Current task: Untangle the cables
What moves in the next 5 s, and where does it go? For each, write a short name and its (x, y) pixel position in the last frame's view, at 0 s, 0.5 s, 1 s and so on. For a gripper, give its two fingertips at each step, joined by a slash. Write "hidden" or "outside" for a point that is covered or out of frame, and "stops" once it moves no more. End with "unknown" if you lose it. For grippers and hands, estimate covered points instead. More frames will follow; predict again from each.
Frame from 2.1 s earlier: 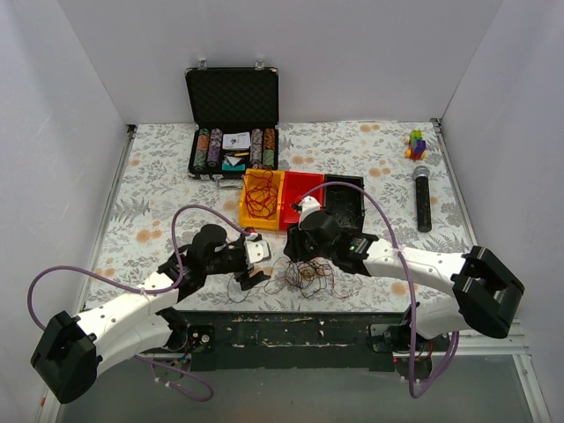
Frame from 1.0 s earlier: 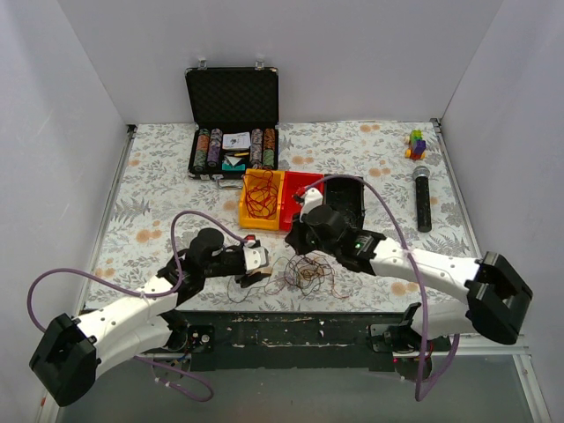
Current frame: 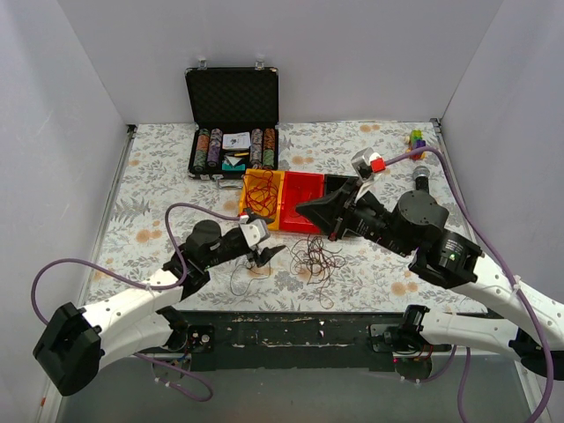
thin red cable: (315, 253) (303, 237) (303, 252) (305, 250) (306, 246) (305, 240) (307, 240) (309, 239) (307, 232) (301, 233) (293, 245)
thin black cable: (283, 268) (275, 261) (276, 270) (277, 267) (278, 264) (278, 259) (279, 260) (279, 260) (277, 256) (275, 257) (276, 262)
thin brown cable: (317, 259) (304, 243) (304, 260) (306, 256) (307, 252) (306, 246) (309, 245) (311, 245) (311, 239) (316, 233) (355, 217)
robot's left gripper: (275, 222)/(286, 246) (291, 247)/(292, 263) (289, 246)/(290, 250) (274, 231)/(282, 256) (271, 235)/(276, 255) (274, 262)/(274, 284) (276, 247)/(280, 267) (285, 261)/(286, 275) (285, 257)/(286, 259) (272, 254)/(272, 255) (248, 245)/(249, 246)
robot's right gripper: (297, 205)/(297, 205) (295, 208)/(295, 208) (293, 210)/(293, 210) (294, 210)/(294, 210) (295, 209)/(295, 209) (297, 204)/(297, 204) (297, 196)/(297, 196) (297, 194)/(297, 194) (302, 192)/(302, 192) (323, 179)/(323, 179) (446, 146)/(446, 146)

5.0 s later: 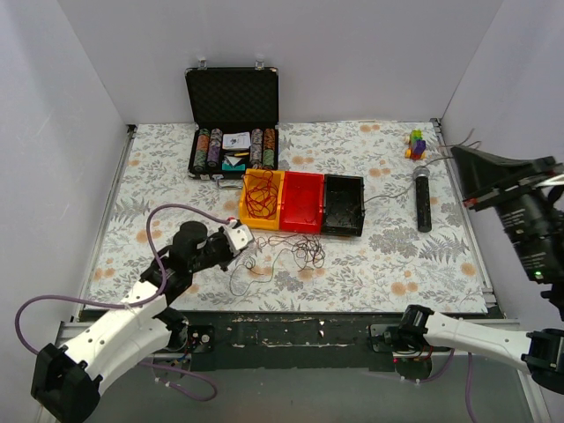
thin red cable: (293, 246) (293, 248) (300, 258) (296, 258) (282, 235) (267, 220) (271, 220) (276, 217) (313, 197) (315, 181) (319, 176)
thin black cable: (276, 263) (281, 262) (295, 269) (294, 271) (282, 265) (269, 267) (266, 268) (267, 267) (273, 265) (276, 266) (278, 267)
thin brown cable: (357, 216) (405, 214) (417, 241) (388, 250) (335, 253) (311, 268) (307, 268) (306, 267) (311, 261) stops
robot's left gripper: (247, 244)/(248, 246) (223, 265)/(224, 266) (217, 265)/(218, 267) (240, 224)/(241, 225) (250, 184)/(251, 186) (255, 159)/(256, 161) (260, 160)/(261, 163) (259, 161)/(260, 165) (262, 216)/(271, 240) (291, 233)/(295, 260) (293, 244)/(294, 246)
robot's right gripper: (453, 144)/(453, 144) (549, 133)/(549, 133) outside (515, 130)/(515, 130) (353, 229)/(353, 229) (333, 240)/(351, 233) (284, 228)/(300, 210) (278, 219)/(278, 219) (306, 181)/(306, 181) (303, 179)/(303, 179) (309, 176)/(309, 176)

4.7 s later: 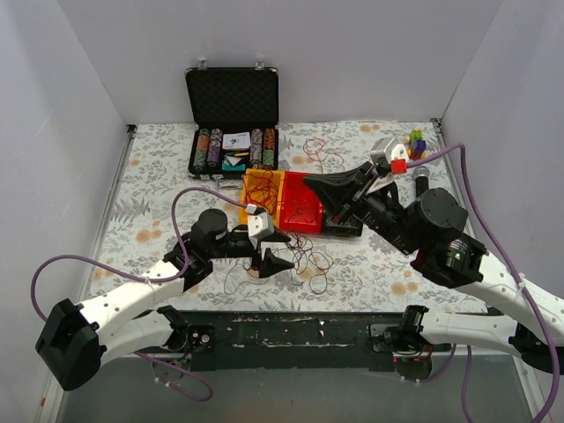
thin red cable: (312, 181) (325, 172) (353, 159) (336, 165) (313, 168) (306, 166) (326, 152) (365, 130) (381, 117) (315, 145) (306, 167)
robot's left gripper: (291, 240)/(295, 264) (292, 243)/(292, 245) (282, 259)/(283, 261) (284, 233)/(290, 265) (295, 219)/(302, 249) (301, 219)/(307, 238) (300, 234)/(300, 236) (288, 259)/(288, 261) (283, 269)/(283, 271) (286, 258)/(287, 260) (284, 256)/(285, 259)
robot's right gripper: (304, 176)/(304, 176) (315, 174)/(315, 174) (369, 134)/(369, 134) (341, 144)/(341, 144) (314, 151)/(314, 151) (304, 155)/(304, 155) (328, 137)/(328, 137) (363, 110)/(363, 110) (387, 87)/(387, 87) (315, 131)/(315, 131) (297, 153)/(297, 153)

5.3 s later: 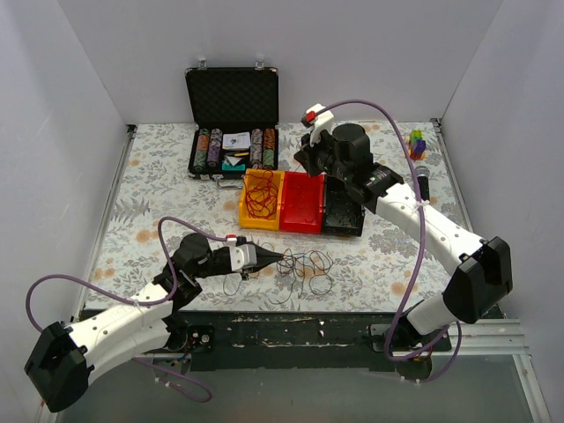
thin red cable: (302, 181) (301, 190) (301, 193) (301, 195) (301, 198) (301, 202) (301, 204) stops
robot's right gripper: (295, 154)/(295, 154) (298, 162)/(298, 162) (302, 176)/(302, 176) (303, 182)/(303, 182) (295, 187)/(295, 187) (291, 198)/(297, 195) (288, 180)/(299, 174) (267, 191)/(279, 181) (282, 176)/(282, 176) (301, 180)/(301, 180) (295, 190)/(301, 188)

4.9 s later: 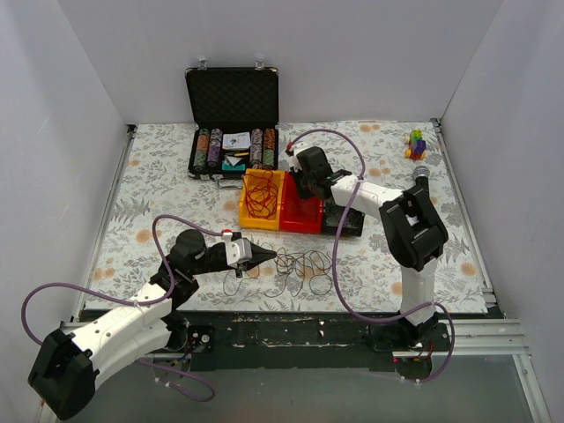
thin black cable: (278, 271) (276, 268) (271, 265) (268, 265) (270, 263) (279, 263) (283, 265) (269, 277) (274, 271) (276, 266) (279, 261)
thin brown cable: (312, 269) (309, 267) (305, 264) (302, 262) (297, 253) (291, 238) (285, 230) (275, 253) (275, 237) (281, 231) (287, 224)
robot's left gripper: (276, 254)/(277, 256) (274, 242)/(274, 244) (266, 239)/(267, 241) (267, 244)/(268, 246) (250, 194)/(251, 196) (213, 147)/(216, 150) (192, 122)/(195, 124) (248, 171)/(249, 174) (253, 160)/(254, 164) (252, 160)/(253, 164) (244, 169)/(247, 178)
robot's right gripper: (299, 191)/(299, 191) (295, 162)/(310, 154) (307, 260)/(324, 244) (301, 267)/(316, 255) (324, 257)/(324, 257) (339, 257)/(339, 257) (335, 250)/(342, 250) (315, 240)/(335, 222) (277, 232)/(291, 207) (264, 232)/(271, 218) (278, 201)/(278, 201)

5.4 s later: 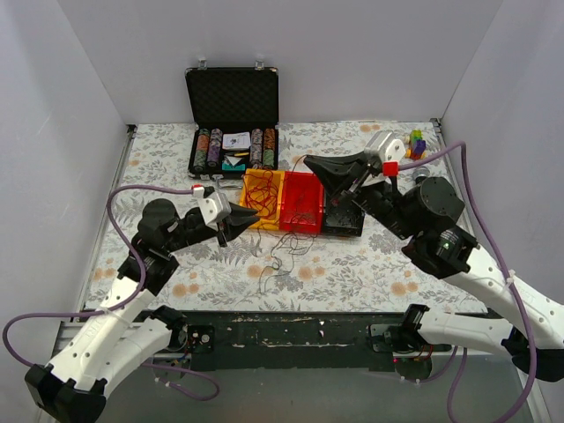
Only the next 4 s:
thin black cable: (281, 256) (288, 259) (299, 262) (309, 263) (311, 264) (323, 269) (313, 272) (309, 271) (290, 265)
thin brown cable: (293, 219) (298, 210) (306, 206) (315, 208) (324, 205) (340, 202) (323, 202) (347, 195) (405, 179)
robot's left gripper: (258, 211)/(260, 217) (258, 212)/(264, 230) (281, 232)/(286, 266) (299, 235)/(302, 251) (298, 248)/(298, 250) (284, 226)/(294, 260) (316, 229)/(317, 263) (303, 246)/(303, 248) (264, 239)/(265, 241)
robot's right gripper: (306, 157)/(306, 157) (313, 134)/(313, 134) (327, 112)/(327, 112) (323, 120)/(323, 120) (329, 113)/(329, 113) (363, 102)/(363, 102) (327, 110)/(327, 110) (365, 101)/(365, 101) (526, 65)/(526, 65)

